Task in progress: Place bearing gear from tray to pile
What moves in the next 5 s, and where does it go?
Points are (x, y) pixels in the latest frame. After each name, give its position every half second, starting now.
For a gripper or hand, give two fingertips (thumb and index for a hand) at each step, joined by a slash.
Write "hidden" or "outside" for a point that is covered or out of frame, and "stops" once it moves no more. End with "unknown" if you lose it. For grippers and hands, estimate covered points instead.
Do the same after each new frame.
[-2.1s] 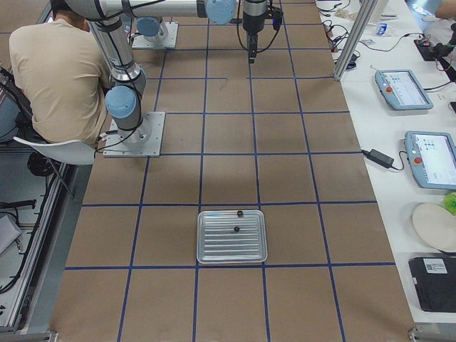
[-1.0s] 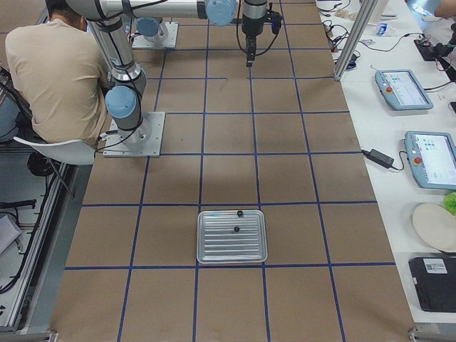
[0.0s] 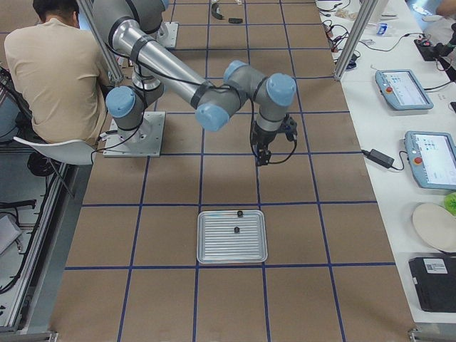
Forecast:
robot's right gripper: (253, 149)/(258, 169) (245, 195)/(251, 218) (242, 217)/(250, 238) (238, 219)/(247, 240) (237, 220)/(245, 240) (237, 223)/(244, 238) (237, 224)/(242, 235) (237, 225)/(241, 233) (238, 226)/(240, 232) (239, 217)/(241, 222) (256, 168)/(258, 173)

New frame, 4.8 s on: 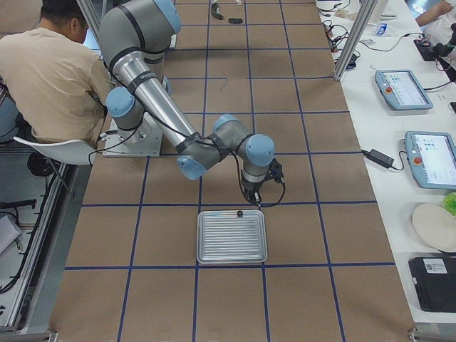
hand on the right: outside (88, 51)/(95, 54) outside outside outside outside outside outside (63, 78)/(61, 75) (66, 81)/(66, 77) (73, 85)/(74, 80)
robot's left gripper: outside outside outside outside outside outside/(242, 0) (252, 11)/(252, 20) (257, 39)/(255, 49) (257, 57)/(254, 67) (254, 66)/(251, 75) (253, 68)/(250, 76)
robot's right gripper: (248, 193)/(250, 198) (266, 133)/(268, 137) (264, 89)/(264, 92) (253, 71)/(253, 74) (252, 70)/(251, 76) (262, 69)/(263, 82) (272, 86)/(275, 101) (271, 117)/(278, 133) (252, 168)/(265, 186) (232, 198)/(252, 209) (230, 208)/(249, 213)

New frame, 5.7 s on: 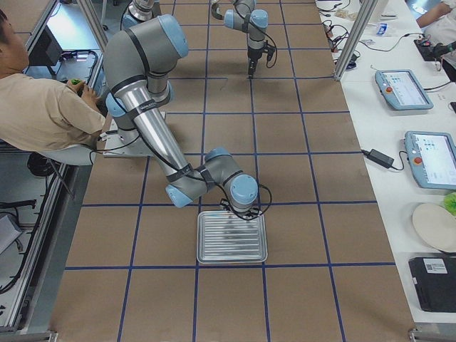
small black bearing gear: (251, 77) (251, 77) (260, 57) hidden hidden hidden hidden hidden hidden hidden hidden
hand on the right: (83, 92)/(86, 85) (79, 87)/(81, 83) (80, 88)/(82, 83) (81, 89)/(84, 84) (82, 91)/(85, 85) (83, 93)/(86, 86) (83, 93)/(87, 86) (84, 92)/(89, 85) (87, 83)/(92, 76) (94, 87)/(99, 85) (100, 90)/(105, 92)
robot's left gripper: (254, 70)/(251, 77) (253, 73)/(252, 76) (260, 59)/(260, 61) (267, 18)/(266, 21) outside/(262, 1) outside (241, 3)/(241, 5) (235, 9)/(235, 11) (234, 11)/(235, 13) (235, 9)/(235, 13) (243, 3)/(244, 10)
robot's right gripper: (230, 211)/(247, 216) (231, 212)/(246, 216) (232, 212)/(245, 216) (235, 213)/(243, 216) (236, 214)/(243, 216) (246, 193)/(252, 196) (260, 129)/(265, 132) (251, 78)/(254, 81) (241, 66)/(243, 70) (240, 67)/(242, 71) (243, 63)/(249, 74)

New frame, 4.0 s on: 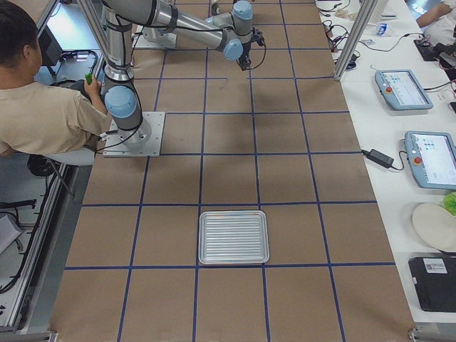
hand on the right: (86, 83)/(92, 76) (93, 86)/(99, 84) (100, 90)/(105, 92) (99, 88)/(104, 89) (99, 87)/(103, 85) (99, 87)/(104, 84) (102, 91)/(106, 88) stops
robot's left gripper: (234, 11)/(235, 13) (235, 10)/(235, 13) (242, 3)/(243, 10) (253, 7)/(253, 16) (254, 24)/(252, 34) (247, 42)/(246, 52) (241, 57)/(239, 67) (235, 65)/(233, 74) (234, 70)/(232, 78) (234, 71)/(232, 78) (233, 74)/(233, 76)
robot's right gripper: (241, 66)/(243, 70) (240, 67)/(242, 71) (242, 63)/(248, 74) (256, 53)/(262, 64) (250, 42)/(252, 55) (244, 45)/(244, 58) stops

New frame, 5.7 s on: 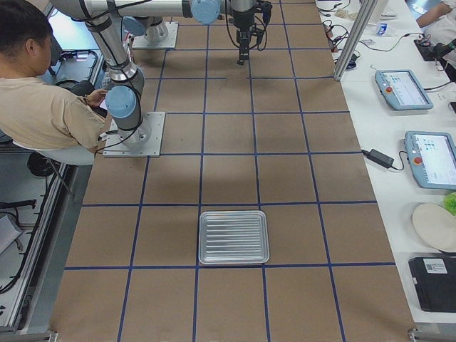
robot's left gripper: (242, 62)/(242, 64) (256, 28)/(256, 30) (251, 5)/(251, 7) outside/(241, 1) (237, 3)/(238, 4) (237, 7)/(237, 8) (236, 11)/(236, 12) (236, 12)/(236, 13) (235, 12)/(235, 13) (235, 9)/(236, 13) outside/(242, 2)

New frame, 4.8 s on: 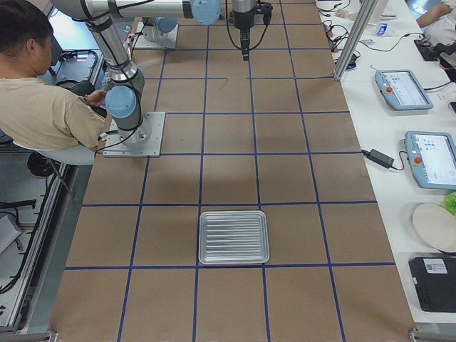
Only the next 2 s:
robot's left gripper: (238, 2)/(239, 8) outside outside outside outside

